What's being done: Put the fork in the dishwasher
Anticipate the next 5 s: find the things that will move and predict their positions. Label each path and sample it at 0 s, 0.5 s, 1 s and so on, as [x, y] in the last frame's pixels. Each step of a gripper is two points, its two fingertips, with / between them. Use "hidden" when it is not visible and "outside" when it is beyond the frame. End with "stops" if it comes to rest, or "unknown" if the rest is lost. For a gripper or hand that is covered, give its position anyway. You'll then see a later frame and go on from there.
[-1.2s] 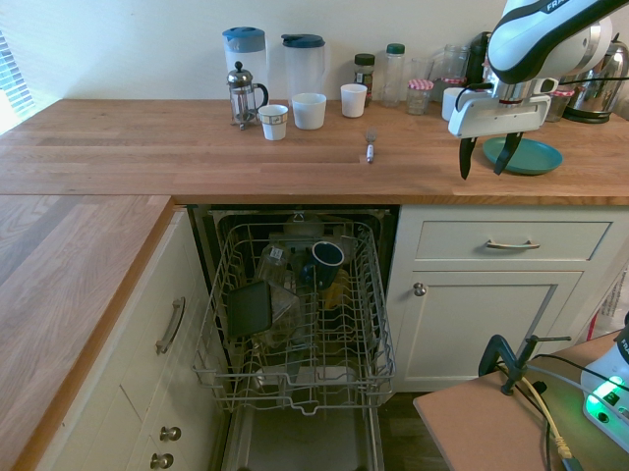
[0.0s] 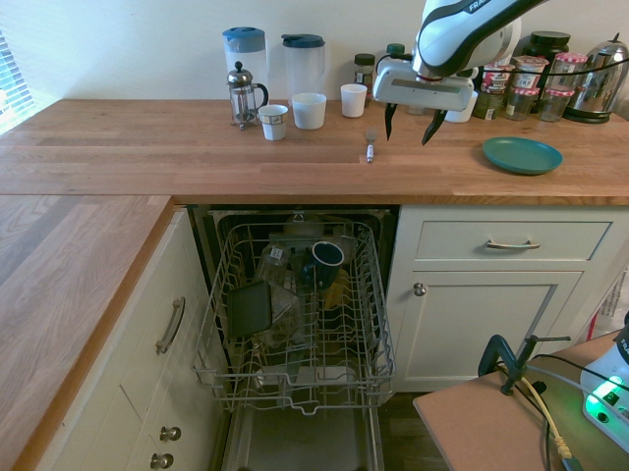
fork with white handle: [371, 146] [371, 146] [371, 146] [371, 146] [371, 146] [371, 146] [370, 146] [368, 143] [362, 135] [360, 147] [360, 175]
robot gripper: [387, 140]/[423, 145] [370, 137]/[403, 141] [361, 140]/[394, 143] [355, 144]/[387, 147] [354, 146]/[383, 149] [358, 147]/[380, 149] [363, 147]/[374, 148] [365, 144]/[370, 145] [359, 136]/[364, 137] [357, 150]/[363, 151] [356, 178]/[363, 179]

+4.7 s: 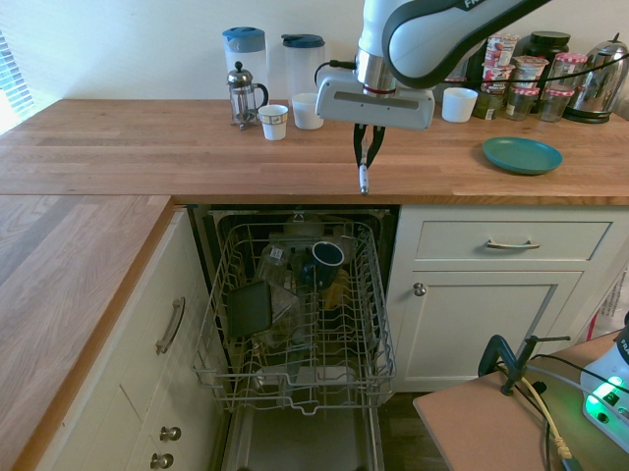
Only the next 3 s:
fork with white handle: [364, 166] [356, 183] [352, 233] [348, 286] [341, 304] [338, 315] [339, 318]
robot gripper: [360, 169]/[367, 170] [352, 185]/[359, 186] [348, 234]/[356, 235] [344, 286]/[352, 286] [338, 303]/[345, 303] [334, 312]/[342, 312] [332, 310]/[344, 310]

